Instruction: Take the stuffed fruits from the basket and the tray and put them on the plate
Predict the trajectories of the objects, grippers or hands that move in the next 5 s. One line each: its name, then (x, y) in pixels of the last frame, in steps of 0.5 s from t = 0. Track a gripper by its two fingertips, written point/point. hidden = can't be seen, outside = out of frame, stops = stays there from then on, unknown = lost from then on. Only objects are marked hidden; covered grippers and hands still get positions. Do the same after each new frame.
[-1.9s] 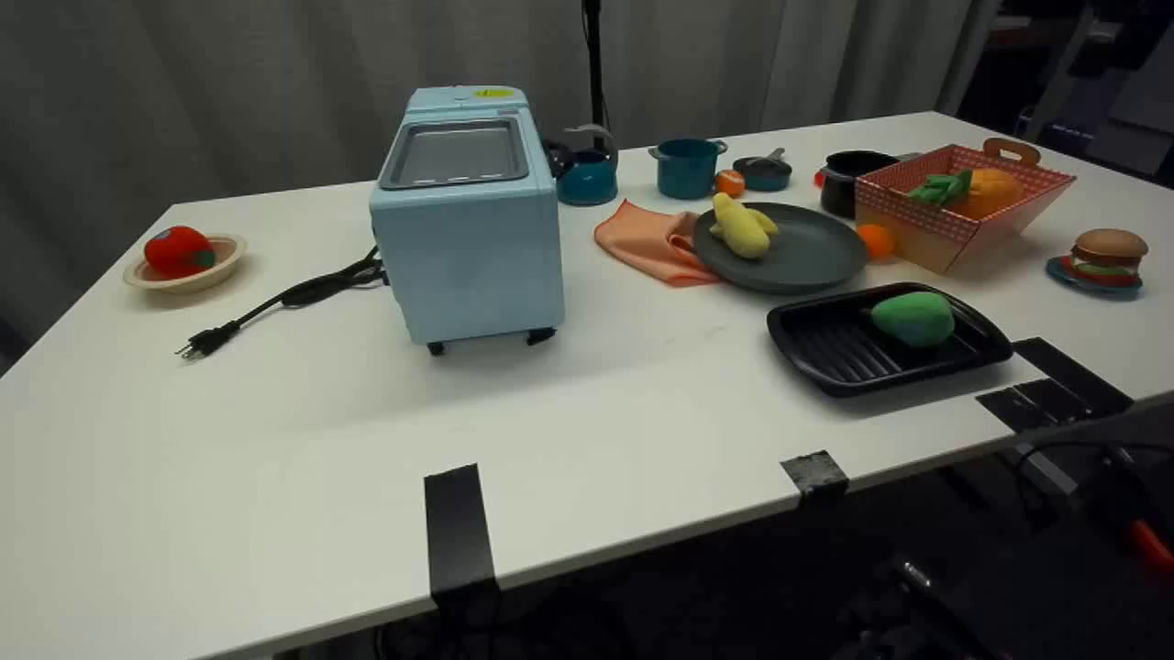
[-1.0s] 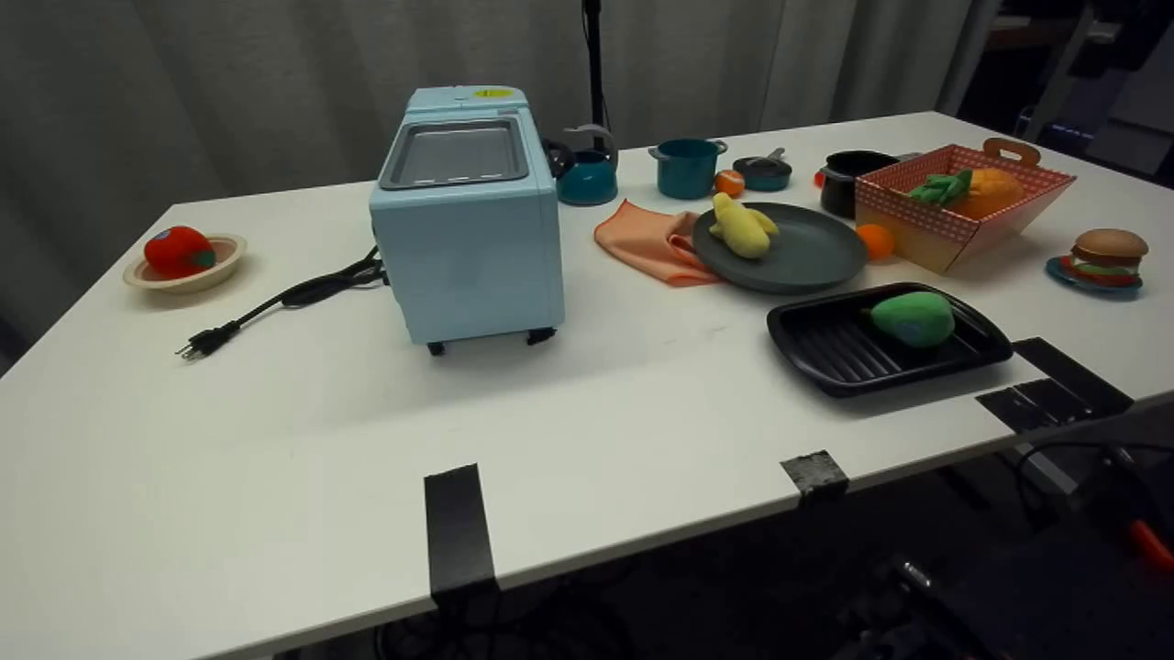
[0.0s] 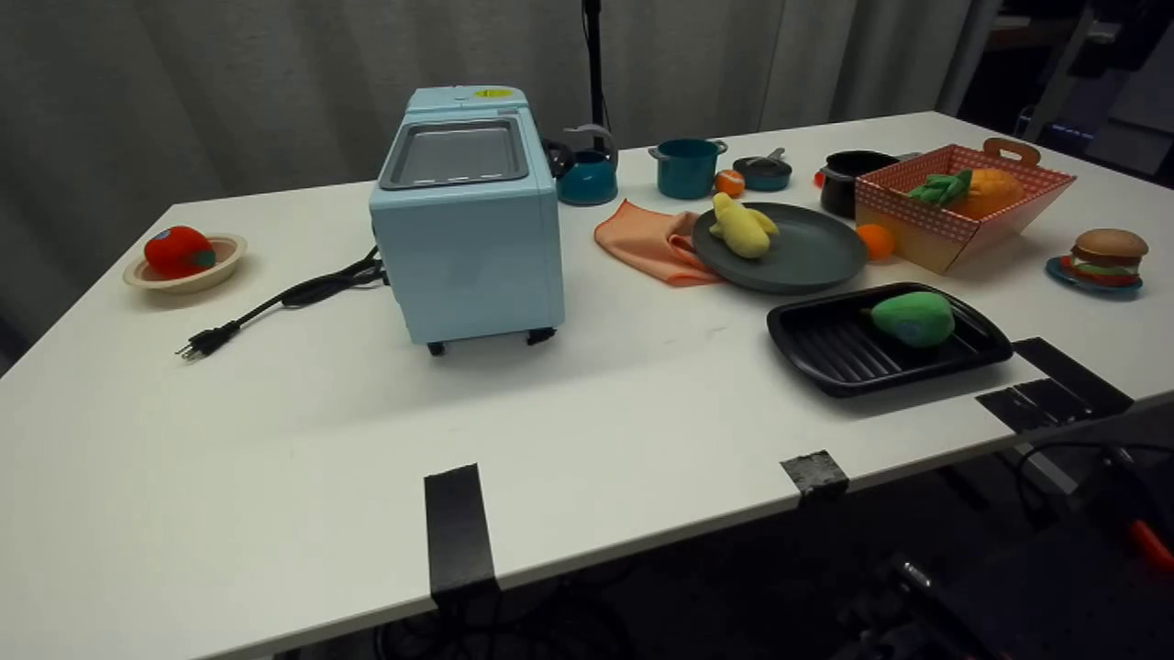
gripper: (1124, 69)/(1085, 76) (1124, 69)/(1085, 76) (1124, 69)/(1085, 76) (1124, 69)/(1085, 76) (1124, 69)/(1085, 77) (1079, 54)/(1036, 62) (1016, 46)/(967, 53) (1000, 101)/(949, 108) (975, 157)/(926, 162) (1001, 178)/(949, 187) (1002, 187)/(967, 194)

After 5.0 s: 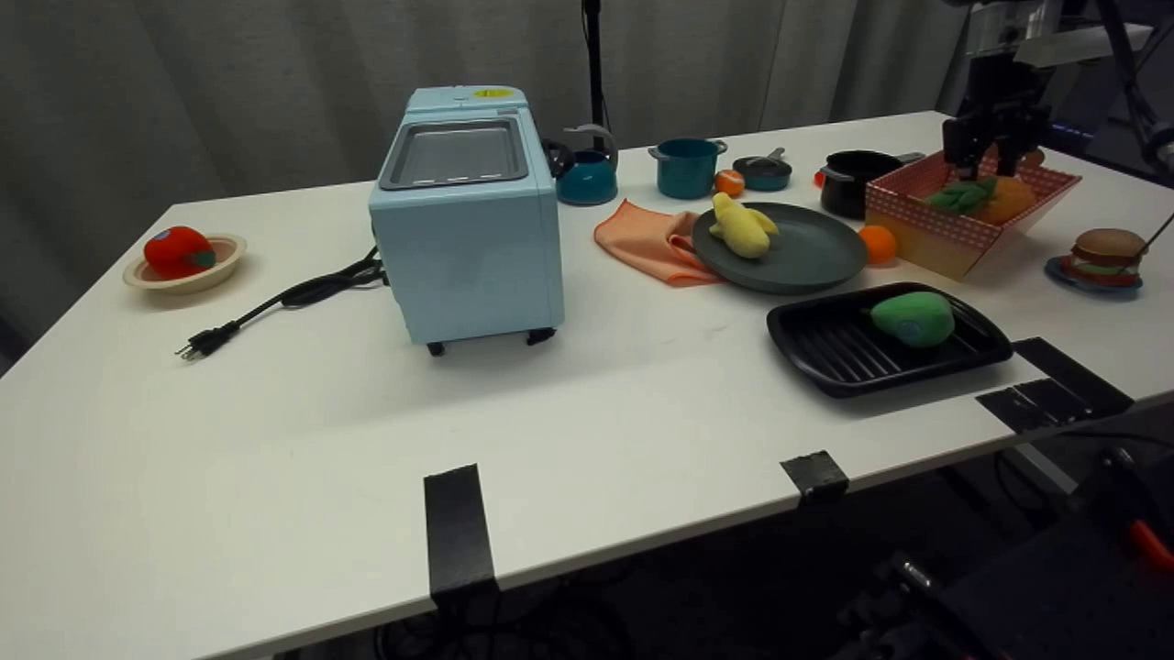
stuffed pineapple: (987, 200) (977, 190) (926, 97) (849, 46) (775, 81) (780, 114) (784, 147) (788, 168) (790, 173) (822, 221) (823, 241)
gripper: (1002, 187)/(967, 194) (981, 184)/(974, 185) (938, 88)/(932, 89) (850, 22)/(845, 24) (778, 73)/(773, 74) (778, 124)/(774, 125) (788, 148)/(784, 150) (792, 157)/(789, 158) (794, 161)/(790, 162) (809, 147)/(784, 156) (829, 121)/(793, 134)

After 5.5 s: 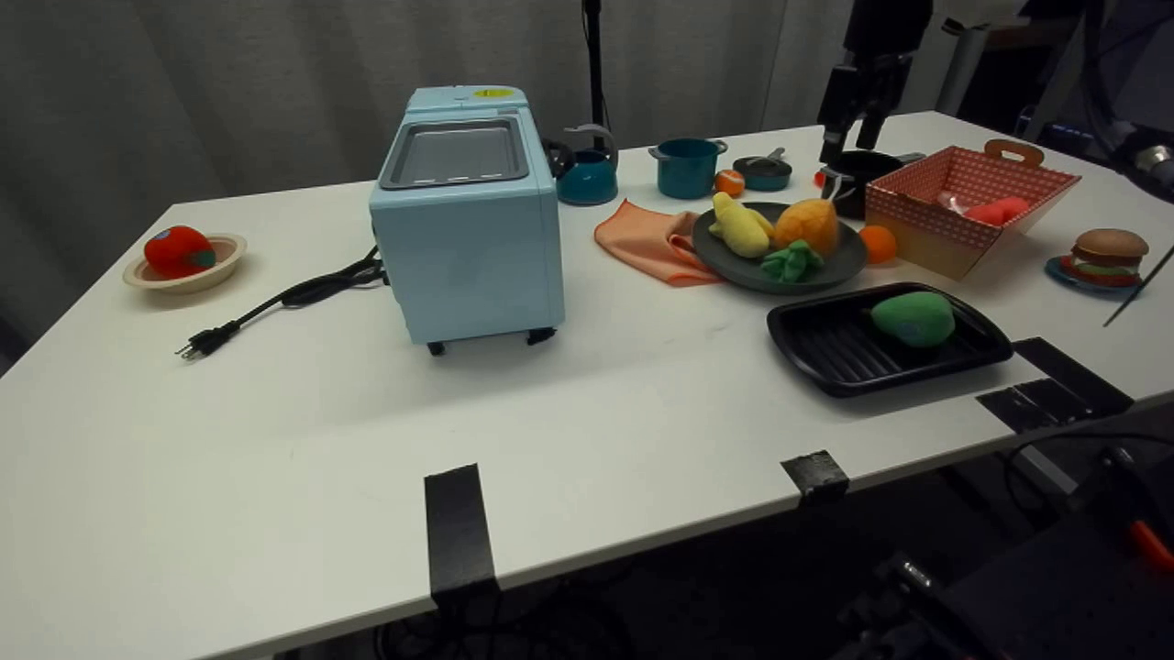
green stuffed mango: (913, 319) (913, 319) (913, 319) (913, 319) (913, 319) (911, 316) (901, 269) (857, 162) (804, 117) (777, 124) (770, 145)
gripper: (863, 149)/(828, 162) (888, 204)/(855, 221) (913, 246)/(881, 268) (925, 273)/(895, 297) (933, 295)/(905, 322) (919, 313)/(904, 329) (903, 274)/(898, 279) (864, 162)/(858, 166) (802, 103)/(795, 106) (771, 140)/(765, 144) (765, 159)/(759, 162)

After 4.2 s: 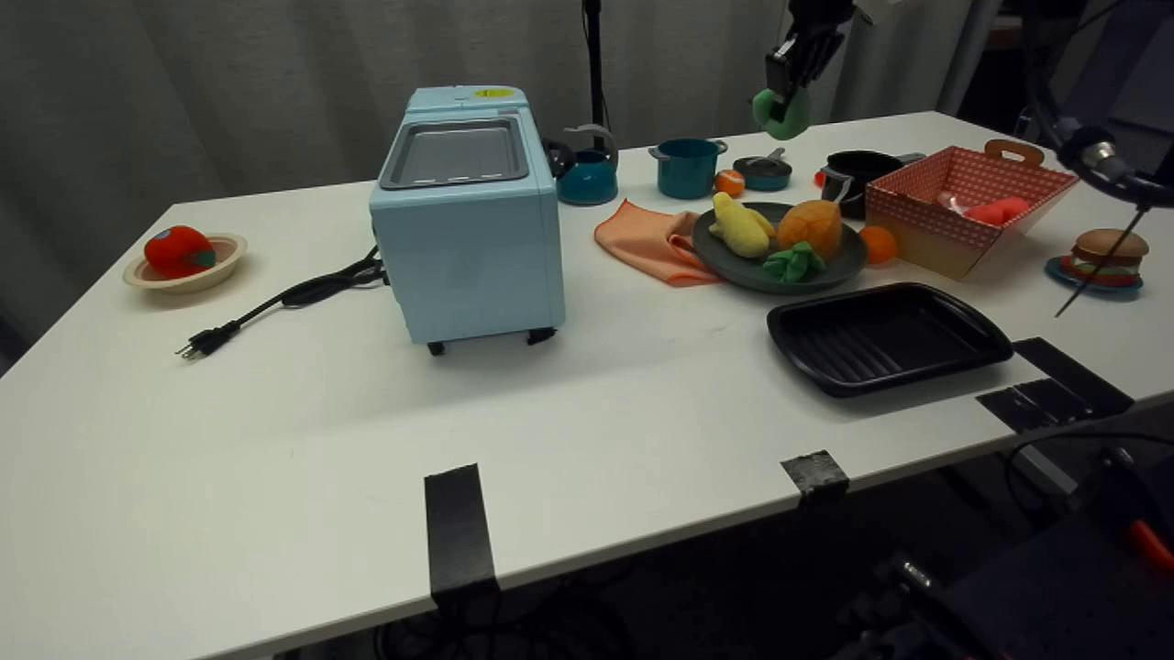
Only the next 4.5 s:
green stuffed mango: (781, 112) (775, 132) (768, 153) (772, 179) (780, 209) stops
gripper: (785, 114)/(778, 118) (767, 151)/(760, 154) (767, 160)/(760, 164) (779, 152)/(752, 167) (789, 137)/(753, 157) (804, 109)/(766, 129) (832, 77)/(790, 97) stops

